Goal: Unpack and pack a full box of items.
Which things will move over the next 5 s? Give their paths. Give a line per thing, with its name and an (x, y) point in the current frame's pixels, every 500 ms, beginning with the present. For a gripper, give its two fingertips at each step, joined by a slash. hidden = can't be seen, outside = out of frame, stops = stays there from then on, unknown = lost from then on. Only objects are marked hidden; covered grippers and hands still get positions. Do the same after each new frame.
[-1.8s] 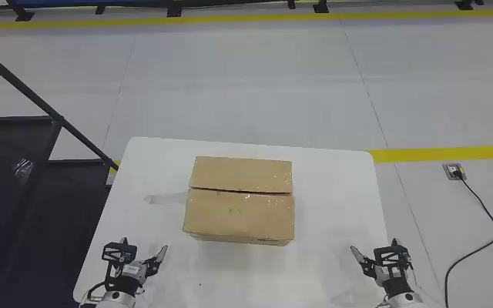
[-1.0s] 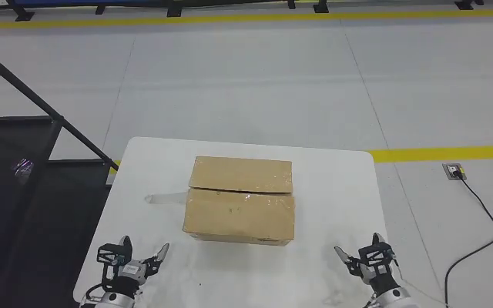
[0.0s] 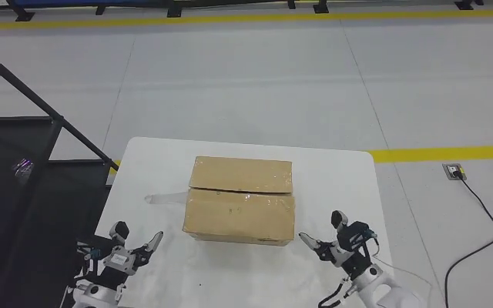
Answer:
robot's left gripper: (119, 223)/(164, 234) (123, 209)/(158, 215) (130, 212)/(160, 216) (139, 211)/(163, 213) (141, 211)/(164, 211) (152, 208)/(177, 214) (160, 223)/(186, 242) (165, 232)/(193, 251) (166, 232)/(195, 252) (164, 230)/(192, 247) (164, 232)/(192, 248)
robot's right gripper: (298, 237)/(335, 212) (297, 214)/(309, 195) (301, 212)/(302, 196) (302, 203)/(299, 194) (308, 208)/(295, 197) (315, 257)/(289, 233) (283, 286)/(279, 265) (319, 204)/(290, 206) (300, 190)/(283, 206) (295, 159)/(280, 178) (275, 136)/(282, 150)

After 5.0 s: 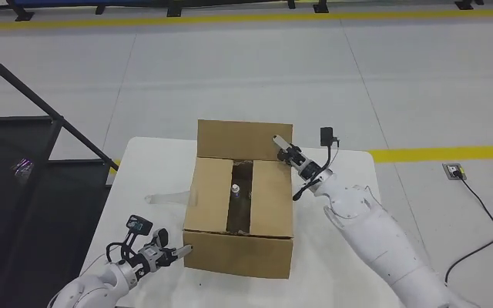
robot's left gripper: (164, 232)/(192, 248) (166, 236)/(195, 252) (166, 231)/(191, 246) (141, 221)/(168, 222) (153, 218)/(181, 217) (162, 217)/(190, 219) (162, 219)/(190, 222) (154, 222)/(181, 233) (167, 219)/(198, 240) (161, 210)/(193, 225) (138, 210)/(171, 219)
robot's right gripper: (275, 136)/(282, 150) (270, 130)/(282, 147) (270, 125)/(269, 140) (228, 184)/(237, 201) (219, 192)/(236, 206) (217, 192)/(233, 207) (215, 193)/(228, 208) (208, 187)/(218, 199) (189, 185)/(202, 196) (178, 190)/(193, 198) (213, 183)/(219, 186)

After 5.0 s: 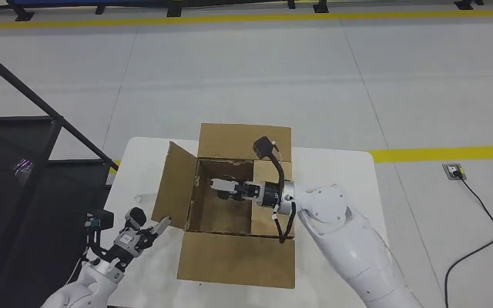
robot's left gripper: (138, 210)/(171, 219) (125, 219)/(158, 221) (128, 221)/(161, 220) (111, 212)/(145, 211) (108, 192)/(138, 209) (181, 191)/(212, 219) (184, 191)/(215, 217) (219, 204)/(239, 204) (222, 206)/(241, 200) (244, 210)/(261, 203) (253, 206)/(269, 200)
robot's right gripper: (213, 183)/(219, 186) (262, 191)/(253, 184) (277, 190)/(265, 184) (281, 188)/(268, 184) (307, 216)/(288, 197) (341, 229)/(314, 208) (337, 230)/(312, 208) (334, 258)/(312, 223) (331, 251)/(312, 221) (346, 244)/(320, 217) (354, 245)/(327, 218)

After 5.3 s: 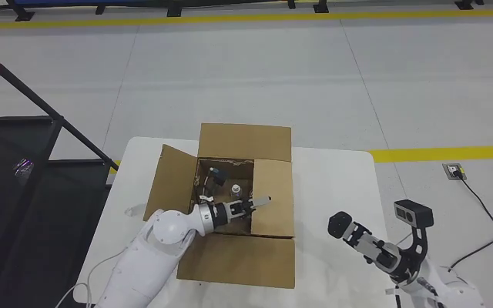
robot's left gripper: (256, 205)/(269, 198) (271, 197)/(286, 195) (297, 195)/(318, 192) (308, 198)/(332, 194) (284, 172)/(303, 165) (184, 163)/(186, 152) (133, 184)/(116, 172) (139, 186)/(123, 173) (144, 195)/(128, 181) stops
robot's right gripper: (359, 246)/(330, 218) (375, 249)/(343, 215) (387, 248)/(353, 213) (416, 255)/(386, 220) (384, 249)/(370, 208) (272, 244)/(294, 198) (230, 226)/(258, 188) (225, 226)/(251, 184) (223, 209)/(245, 173) (222, 211)/(244, 179) (229, 194)/(233, 187)

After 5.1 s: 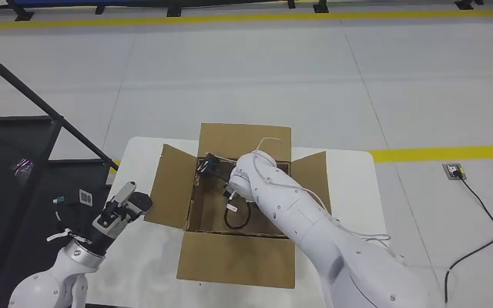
small white bottle: hidden (225, 174) (269, 191) (360, 202) (354, 209) (352, 212) (350, 214) (350, 215) (350, 215) hidden hidden
robot's left gripper: (146, 196)/(131, 183) (154, 194)/(140, 180) (168, 191)/(156, 177) stops
robot's right gripper: (226, 190)/(231, 184) (221, 178)/(226, 171) (268, 191)/(276, 184) (359, 201)/(370, 200) (350, 205)/(359, 204) (349, 212)/(358, 211) (337, 213)/(367, 211) (356, 183)/(414, 177) (270, 192)/(302, 154) (243, 213)/(269, 178) (244, 210)/(268, 184)

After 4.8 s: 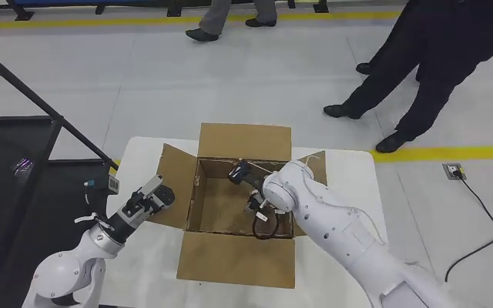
blue spray can: (256, 198) (256, 198) (265, 193) (295, 193) (353, 202) (359, 230) (349, 245) (343, 247) stops
robot's left gripper: (170, 190)/(158, 177) (170, 190)/(158, 177) (170, 190)/(158, 177) (170, 190)/(158, 177) (170, 190)/(158, 177) (170, 190)/(158, 177) (170, 190)/(158, 177) (170, 190)/(158, 177) (170, 190)/(158, 177) (170, 190)/(158, 177) (142, 182)/(132, 169)
robot's right gripper: (243, 212)/(270, 181) (249, 202)/(259, 192) (244, 195)/(253, 185) (291, 194)/(305, 185) (347, 202)/(363, 199) (353, 237)/(367, 236) (342, 246)/(355, 245) (337, 247)/(350, 246) (330, 248)/(354, 246) (337, 235)/(387, 234) (332, 211)/(373, 199)

